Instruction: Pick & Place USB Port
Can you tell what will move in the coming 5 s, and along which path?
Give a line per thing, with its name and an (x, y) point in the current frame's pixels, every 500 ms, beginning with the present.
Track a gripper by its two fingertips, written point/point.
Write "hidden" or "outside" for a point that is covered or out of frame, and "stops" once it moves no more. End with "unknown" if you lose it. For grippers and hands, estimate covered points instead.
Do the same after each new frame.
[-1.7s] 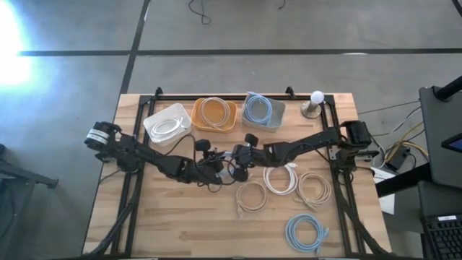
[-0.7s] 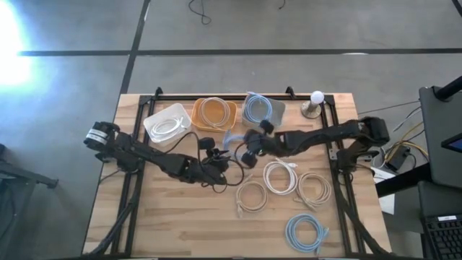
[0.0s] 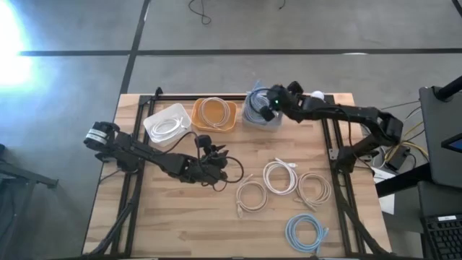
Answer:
blue coiled cable: (305, 233) (305, 233) (305, 233) (305, 233) (305, 233) (305, 233) (305, 232) (304, 232) (291, 228) (271, 182) (262, 126)
robot's right gripper: (272, 97)/(273, 96) (268, 108)/(269, 107) (267, 108)/(270, 104) (263, 113)/(268, 108) (265, 150)/(268, 143) (289, 213)/(291, 205) (301, 225)/(302, 217) (302, 223)/(302, 216) (297, 218)/(297, 218) (270, 173)/(270, 172) (277, 112)/(277, 112)

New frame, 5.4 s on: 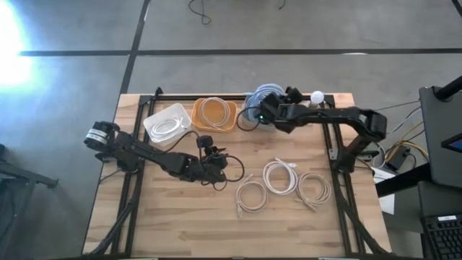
blue coiled cable: (268, 100) (264, 109) stops
beige coiled cable: (251, 196) (251, 196) (251, 196) (251, 196) (251, 196) (249, 194) (245, 190) (241, 186) (224, 149) (214, 112) (219, 110)
robot's left gripper: (225, 147)/(228, 153) (225, 147)/(227, 153) (225, 147)/(227, 153) (223, 146)/(225, 152) (205, 142)/(208, 147) stops
robot's right gripper: (279, 97)/(279, 97) (274, 106)/(274, 106) (272, 108)/(275, 105) (263, 116)/(267, 111) (251, 162)/(252, 156) (254, 186)/(255, 181) (254, 186)/(255, 182) (246, 177)/(246, 176) (233, 136)/(234, 134) (226, 101)/(227, 100) (231, 100)/(233, 99)

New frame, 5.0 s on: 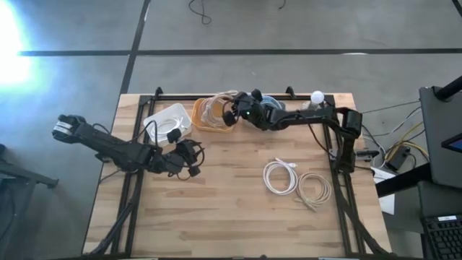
white coiled cable: (280, 178) (280, 178) (280, 178) (280, 178) (280, 178) (280, 178) (280, 178) (280, 178) (281, 177) (271, 170) (262, 171)
robot's left gripper: (201, 142)/(204, 148) (206, 151)/(208, 157) (209, 158)/(210, 165) (209, 159)/(209, 165) (209, 159)/(210, 165) (209, 159)/(210, 165) (209, 159)/(210, 165) (209, 159)/(210, 165) (209, 159)/(210, 165) (209, 159)/(210, 165) (215, 168)/(215, 174)
robot's right gripper: (231, 100)/(233, 99) (227, 109)/(228, 108) (225, 110)/(227, 108) (223, 110)/(228, 105) (232, 123)/(235, 118) (250, 158)/(253, 152) (266, 183)/(269, 178) (265, 189)/(269, 186) (267, 188)/(269, 185) (265, 183)/(265, 183) (250, 185)/(250, 185)

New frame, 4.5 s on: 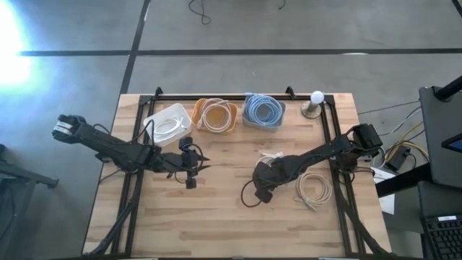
white coiled cable: (271, 170) (262, 171) (252, 171) (246, 172) (247, 170) (247, 169) (239, 163) (225, 153) (212, 143) (193, 127) (173, 122)
robot's left gripper: (209, 159)/(210, 165) (215, 168)/(215, 174) (233, 180)/(232, 187) (244, 183)/(240, 194) (243, 176)/(240, 186) (246, 177)/(244, 187) (246, 180)/(245, 183) (240, 175)/(240, 176) (216, 154)/(216, 155) (202, 148)/(202, 149) (174, 128)/(174, 129)
robot's right gripper: (265, 183)/(265, 183) (250, 185)/(250, 185) (248, 186)/(248, 186) (247, 186)/(247, 186) (246, 184)/(246, 184) (246, 181)/(246, 181) stops

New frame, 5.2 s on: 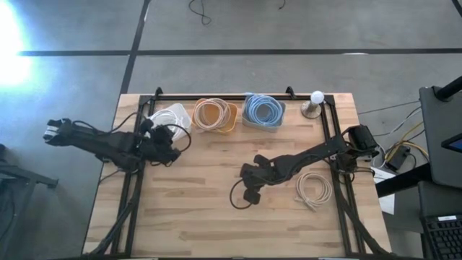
beige coiled cable: (313, 191) (313, 191) (313, 191) (313, 191) (313, 191) (313, 191) (316, 191) (317, 191) (319, 191) (318, 189) (304, 176)
robot's left gripper: (174, 131)/(175, 132) (174, 128)/(175, 128) (177, 125)/(180, 126) (177, 117)/(181, 121) (177, 113)/(181, 117) (177, 116)/(181, 120) stops
robot's right gripper: (245, 183)/(246, 179) (243, 184)/(245, 179) (242, 183)/(244, 177) (247, 184)/(249, 178) (280, 183)/(284, 178) (296, 186)/(300, 183) (296, 190)/(300, 189) (296, 191)/(300, 189) (300, 189)/(303, 188) (303, 191)/(307, 190) (295, 189)/(295, 189)

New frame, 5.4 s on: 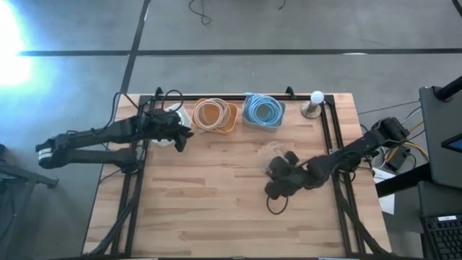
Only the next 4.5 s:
beige coiled cable: (275, 158) (250, 136) (224, 113) (220, 107) (216, 111) stops
robot's left gripper: (190, 128)/(193, 132) (206, 137)/(208, 142) (202, 131)/(203, 136) (197, 133)/(198, 138) (197, 134)/(198, 139) (197, 134)/(198, 139) (197, 134)/(198, 139) (197, 134)/(198, 139) (194, 132)/(195, 137) (183, 129)/(183, 136)
robot's right gripper: (268, 172)/(268, 172) (238, 166)/(239, 166) (219, 129)/(220, 128) (212, 118)/(213, 117) (211, 121)/(211, 120) (213, 121)/(213, 120) (213, 121)/(215, 118) (211, 120)/(215, 114) (218, 120)/(222, 113) (243, 138)/(246, 130)

